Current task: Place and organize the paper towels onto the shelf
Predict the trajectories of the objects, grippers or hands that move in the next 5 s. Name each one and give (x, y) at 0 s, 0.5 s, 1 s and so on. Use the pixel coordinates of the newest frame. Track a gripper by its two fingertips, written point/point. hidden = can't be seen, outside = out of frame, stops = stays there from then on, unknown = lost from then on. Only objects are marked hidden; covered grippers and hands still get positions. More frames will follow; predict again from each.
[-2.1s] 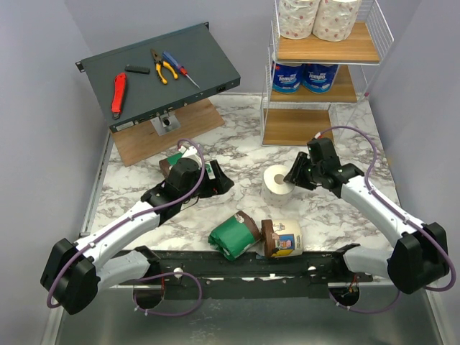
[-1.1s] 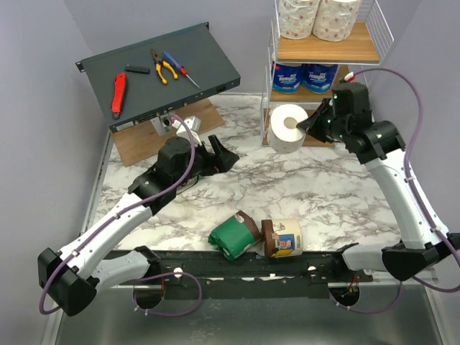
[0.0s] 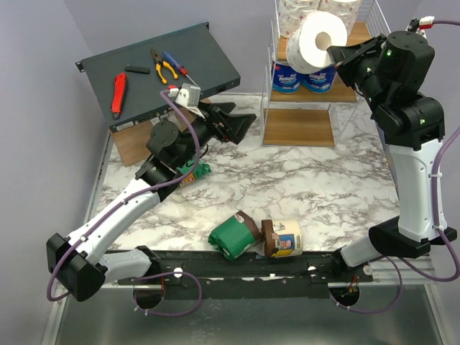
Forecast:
white patterned paper roll: (316, 42) (308, 36) (308, 29) (306, 27) (305, 27) (305, 30) (306, 34) (308, 33) (309, 35) stops
robot's left gripper: (234, 105)/(254, 113) (248, 75)/(273, 94) (263, 47)/(292, 70) (266, 36)/(295, 56) (271, 38)/(299, 57) (277, 36)/(307, 56) (279, 43)/(307, 62) (284, 40)/(313, 60) (286, 45)/(313, 64) (285, 43)/(313, 61) (284, 42)/(311, 60)
robot's right gripper: (334, 52)/(334, 52) (323, 44)/(324, 45) (325, 38)/(325, 38) (319, 38)/(319, 39) (316, 38)/(316, 39) (316, 41)/(317, 42) (319, 44)/(319, 45) (322, 43)/(322, 44) (320, 48)/(320, 49) (319, 45)/(321, 51) (318, 39)/(323, 51)

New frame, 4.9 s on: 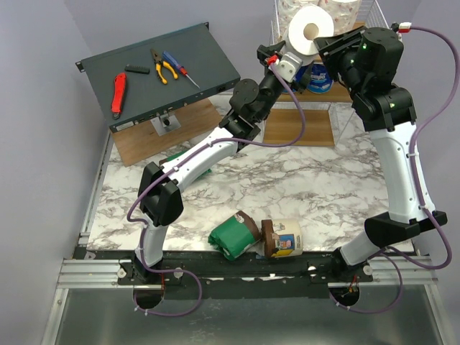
white patterned paper roll: (307, 38) (307, 39) (308, 38) (306, 32) (305, 30) (305, 31) (305, 31) (305, 31) (305, 30) (306, 28) (310, 27)
robot's left gripper: (284, 42)/(311, 60) (284, 39)/(312, 57) (284, 32)/(313, 48) (282, 30)/(310, 45) (282, 33)/(310, 48) (231, 55)/(264, 68) (214, 131)/(237, 139) (193, 165)/(212, 171) (193, 176)/(212, 180) stops
robot's right gripper: (318, 40)/(323, 51) (316, 33)/(324, 53) (315, 31)/(323, 52) (319, 46)/(327, 63) (324, 56)/(335, 71) (337, 56)/(355, 68) (307, 58)/(328, 65) (300, 56)/(326, 61) (294, 44)/(320, 51) (293, 40)/(320, 48) (297, 40)/(324, 49)

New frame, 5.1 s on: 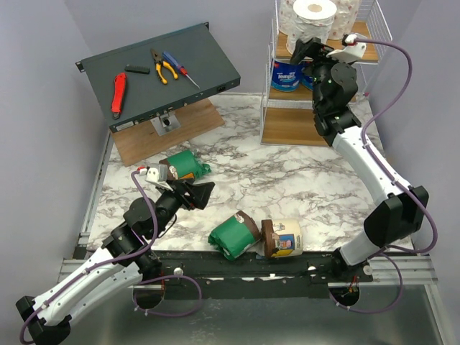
white patterned paper roll: (311, 27) (319, 27) (326, 28) stops
robot's left gripper: (194, 179)/(213, 182) (194, 179)/(213, 183) (194, 179)/(214, 183) (196, 180)/(215, 184) (199, 182)/(218, 185) (200, 183)/(219, 186) (199, 182)/(218, 185) (198, 181)/(217, 185) (195, 182)/(216, 184) (188, 189)/(210, 188) (192, 197)/(214, 198)
robot's right gripper: (301, 41)/(328, 51) (317, 42)/(343, 55) (334, 46)/(360, 62) (314, 55)/(332, 60) (287, 63)/(295, 64) (292, 40)/(300, 43) (303, 40)/(312, 44) (286, 46)/(307, 50) (281, 108)/(298, 110) (282, 157)/(300, 166) (274, 180)/(291, 185)

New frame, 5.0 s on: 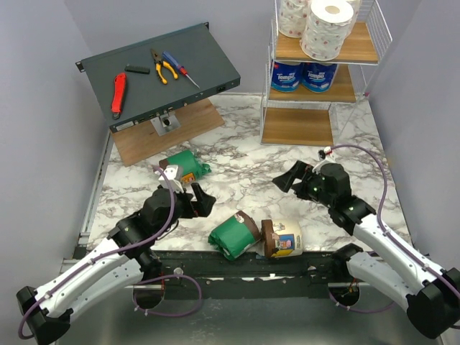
green-wrapped paper roll: (235, 235) (235, 235) (235, 235) (235, 235) (236, 234) (240, 229) (246, 227) (249, 228) (252, 227) (254, 227) (251, 214)
cream and brown wrapped paper roll: (282, 238) (282, 238) (282, 238) (282, 238) (282, 238) (282, 238) (285, 239) (287, 239) (288, 240) (291, 241) (292, 241)
robot's left gripper: (192, 197)/(214, 198) (200, 225)/(217, 227) (209, 234)/(220, 229) (212, 248)/(227, 243) (221, 241)/(237, 237) (226, 218)/(242, 213) (234, 225)/(249, 222) (238, 227)/(252, 225) (243, 226)/(251, 225) (246, 226)/(251, 226) (247, 225)/(249, 226)
robot's right gripper: (274, 180)/(291, 185) (264, 186)/(278, 188) (264, 184)/(277, 186) (267, 184)/(280, 186) (267, 186)/(280, 189) (268, 187)/(281, 189) (269, 189)/(283, 191) (269, 190)/(283, 192) (269, 191)/(283, 193) (270, 192)/(284, 194) (273, 193)/(287, 195)

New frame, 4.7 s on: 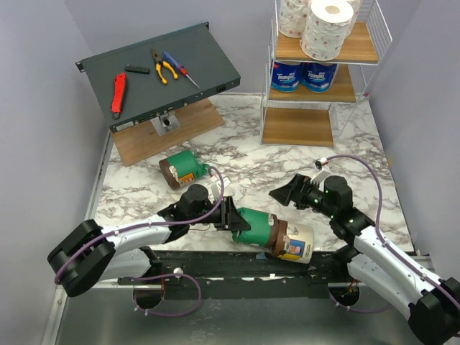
green-wrapped paper roll: (255, 227) (248, 206) (240, 184) (244, 189) (248, 194) (249, 196) (249, 196) (249, 196) (251, 194) (253, 191) (269, 173)
robot's left gripper: (247, 227)/(251, 226) (245, 215)/(247, 216) (241, 185)/(245, 187) (252, 191)/(256, 193) (248, 188)/(264, 197) (222, 181)/(244, 191) (207, 206)/(225, 211) (203, 202)/(222, 206) stops
robot's right gripper: (271, 192)/(285, 194) (275, 190)/(290, 191) (285, 182)/(303, 186) (288, 184)/(307, 189) (289, 184)/(308, 190) (285, 183)/(304, 188) (266, 179)/(284, 181) (253, 192)/(272, 190) (253, 189)/(269, 188) (259, 186)/(268, 185) (289, 163)/(297, 165)

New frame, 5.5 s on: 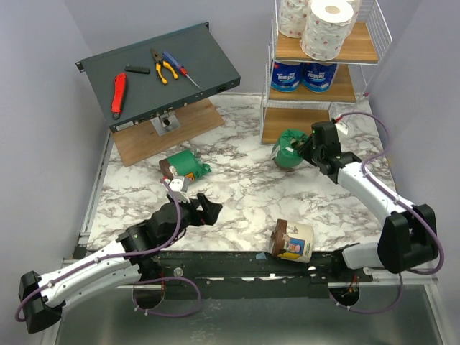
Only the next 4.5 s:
green-wrapped paper roll: (290, 149) (288, 132) (283, 128) (280, 125) (278, 123) stops
robot's right gripper: (301, 148)/(307, 153) (299, 130)/(304, 135) (294, 129)/(299, 134) (291, 127)/(296, 132) (285, 118)/(295, 129) (286, 116)/(298, 128) (286, 152)/(293, 154) (278, 134)/(285, 136) (275, 139)/(282, 142) (273, 135)/(280, 138)

